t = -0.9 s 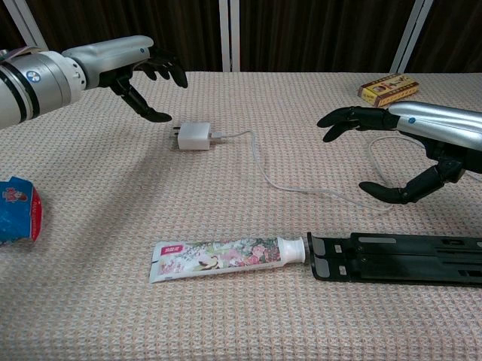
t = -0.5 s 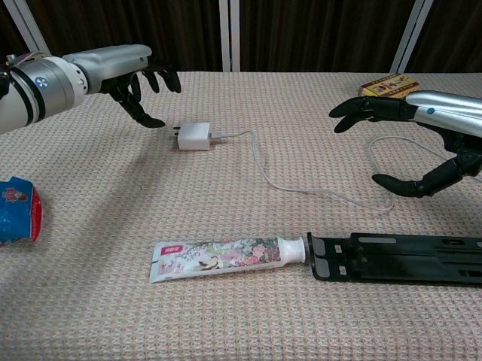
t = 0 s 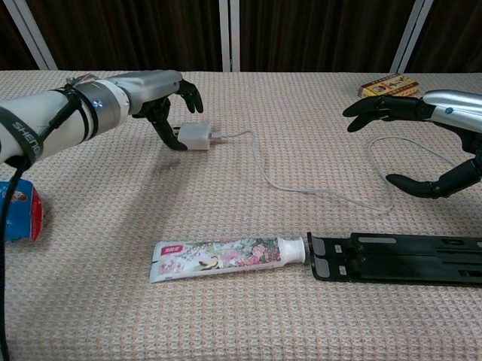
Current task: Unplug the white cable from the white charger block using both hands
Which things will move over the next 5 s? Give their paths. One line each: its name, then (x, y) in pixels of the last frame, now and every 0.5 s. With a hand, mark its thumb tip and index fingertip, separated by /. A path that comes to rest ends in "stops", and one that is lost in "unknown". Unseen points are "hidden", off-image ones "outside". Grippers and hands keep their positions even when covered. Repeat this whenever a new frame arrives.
white charger block: (194, 136) (194, 135) (194, 134) (194, 133) (197, 128) (203, 108) (211, 97) (218, 91) (222, 90) (226, 92) (219, 93)
white cable: (349, 188) (349, 188) (349, 188) (349, 188) (349, 187) (352, 185) (354, 182) stops
left robot hand: (186, 148)/(201, 112) (195, 146)/(204, 113) (195, 147)/(203, 119) (193, 145)/(200, 122) (198, 140)/(201, 116) (202, 122)/(206, 95) (212, 111)/(215, 81) (218, 106)/(219, 75) (222, 105)/(224, 74) (225, 107)/(228, 76) (219, 108)/(221, 77)
right robot hand: (386, 178)/(343, 114) (390, 177)/(349, 114) (391, 176)/(350, 114) (393, 175)/(352, 114) (395, 156)/(357, 97) (348, 110)/(328, 73) (278, 82)/(274, 65) (253, 92)/(254, 76) (242, 96)/(248, 84) (246, 99)/(252, 88) (246, 100)/(253, 89)

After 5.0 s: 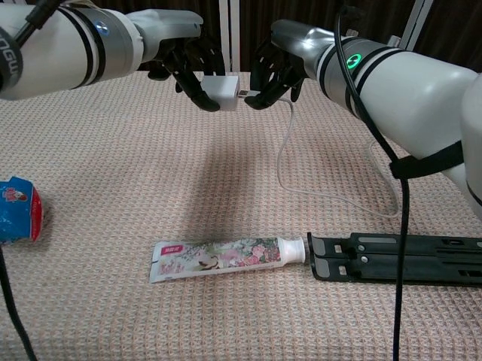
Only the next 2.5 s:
white charger block: (219, 93) (179, 105) (166, 125) (161, 133) stops
left robot hand: (219, 108)/(221, 77) (179, 118)/(182, 90) (161, 129)/(170, 101) (126, 121)/(140, 88) outside outside
right robot hand: (246, 100)/(253, 89) (288, 99)/(295, 89) (284, 110)/(290, 102) (285, 126)/(295, 87) (400, 89)/(392, 12) outside

